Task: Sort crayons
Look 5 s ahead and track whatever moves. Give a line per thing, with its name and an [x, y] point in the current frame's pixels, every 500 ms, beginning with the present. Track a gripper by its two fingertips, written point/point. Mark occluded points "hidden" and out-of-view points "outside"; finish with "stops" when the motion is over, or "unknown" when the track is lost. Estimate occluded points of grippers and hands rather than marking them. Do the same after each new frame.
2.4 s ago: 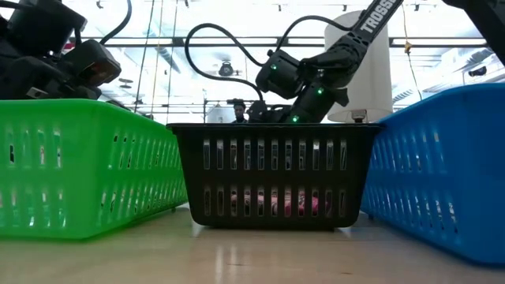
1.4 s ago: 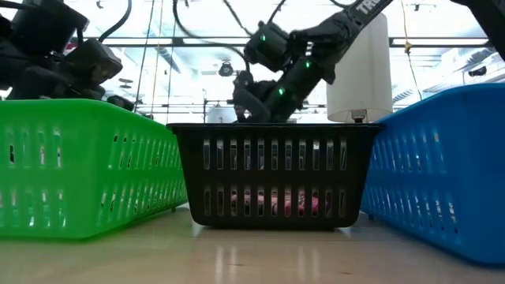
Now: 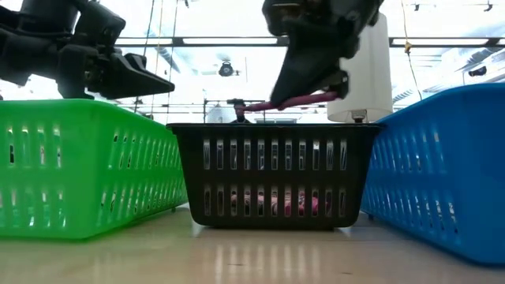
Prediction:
robot's left gripper: [173, 86]/[170, 87] [175, 78]/[172, 79] [175, 76]/[172, 77] [175, 76]/[172, 78] [175, 76]/[172, 77] [175, 76]/[172, 77] [175, 76]/[172, 77] [173, 85]/[170, 87] [172, 91]/[168, 92] [170, 99]/[166, 100] [170, 99]/[166, 100]
robot's right gripper: [277, 103]/[278, 106] [435, 135]/[437, 135] outside outside outside outside outside [417, 132]/[424, 131] [350, 151]/[353, 149] [298, 161]/[301, 160] [272, 151]/[274, 152]

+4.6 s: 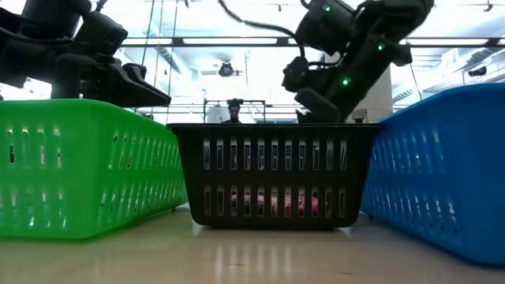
gray crayon: hidden hidden hidden hidden hidden hidden [265, 108] [221, 59] hidden hidden hidden
robot's left gripper: [170, 99]/[166, 100] [170, 99]/[166, 100] [170, 99]/[166, 100] [170, 100]/[166, 101] [170, 100]/[166, 101] [169, 100]/[165, 101] [173, 88]/[169, 89] [175, 76]/[172, 76] [175, 78]/[172, 79] stops
robot's right gripper: [288, 159]/[291, 159] [271, 149]/[273, 150] [250, 174]/[252, 174] [253, 189]/[255, 189] [256, 186]/[257, 186] [253, 143]/[254, 144] [251, 103]/[252, 106] [208, 52]/[209, 57] [109, 66]/[112, 72] [90, 116]/[94, 121] [97, 111]/[104, 121]

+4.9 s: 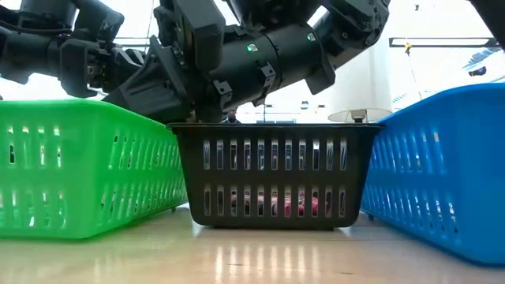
robot's left gripper: [175, 80]/[171, 80] [174, 82]/[171, 83] [174, 83]/[170, 84] [174, 84]/[170, 85] [164, 121]/[159, 123] [179, 151]/[174, 153] [212, 177]/[208, 180] [210, 193]/[206, 196] [207, 194]/[206, 195] [195, 162]/[195, 163] [190, 122]/[190, 122]
robot's right gripper: [93, 117]/[100, 126] [147, 129]/[154, 133] [183, 165]/[190, 168] [196, 171]/[206, 171] [211, 180]/[219, 179] [251, 132]/[256, 131] [261, 128]/[266, 126] [268, 136]/[273, 133] [281, 134]/[284, 128] [282, 118]/[285, 112] [282, 87]/[287, 83]

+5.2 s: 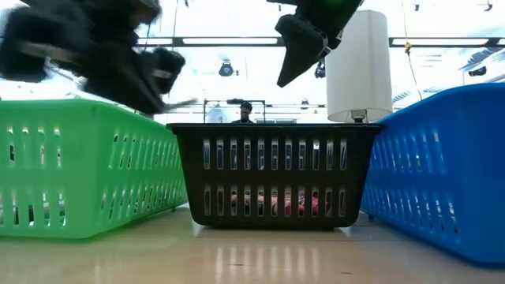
gray crayon: [162, 109] [124, 107] hidden hidden [38, 204] stops
robot's left gripper: [163, 111]/[162, 111] [120, 110]/[113, 109] [113, 132]/[96, 133] [161, 97]/[143, 99] [192, 122]/[182, 125] [197, 160]/[187, 164] [198, 186]/[189, 189] [187, 191]/[185, 191] [184, 179]/[184, 179] [169, 107]/[169, 107] [90, 82]/[89, 82]

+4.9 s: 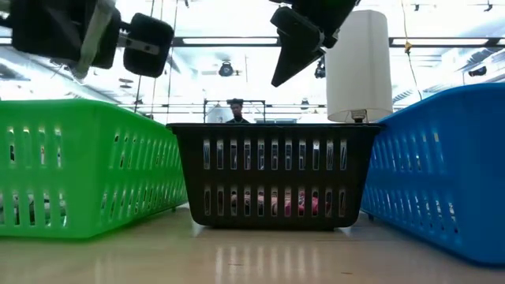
gray crayon: [92, 39] [110, 120] hidden [28, 200] stops
robot's left gripper: [90, 57]/[89, 57] [86, 132]/[85, 131] [116, 132]/[81, 129] [130, 70]/[106, 66] [135, 88]/[118, 88] [152, 106]/[139, 107] [156, 102]/[144, 104] [125, 128]/[109, 131] [109, 142]/[92, 144] stops
robot's right gripper: [277, 84]/[282, 81] [275, 83]/[280, 81] [284, 90]/[288, 87] [325, 140]/[326, 136] [313, 157]/[312, 157] [293, 159]/[302, 162] [290, 167]/[302, 169] [296, 183]/[312, 184] [299, 197]/[314, 197] [292, 197]/[297, 197] [267, 177]/[271, 177]

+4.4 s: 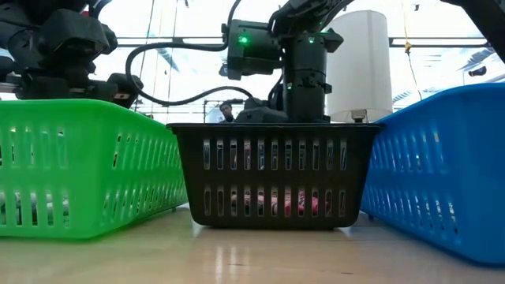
robot's left gripper: [111, 141]/[93, 143] [111, 141]/[93, 143] [111, 141]/[93, 143] [108, 143]/[90, 145] [109, 142]/[92, 144] [109, 142]/[92, 144] [111, 141]/[93, 143] [112, 139]/[95, 141] [113, 138]/[96, 139] [118, 132]/[101, 133] [121, 129]/[104, 130]
robot's right gripper: [293, 197]/[300, 197] [274, 184]/[278, 184] [264, 141]/[268, 142] [347, 112]/[349, 112] [434, 89]/[434, 89] outside outside outside [399, 118]/[404, 119] [386, 174]/[381, 172] [366, 181]/[362, 179]

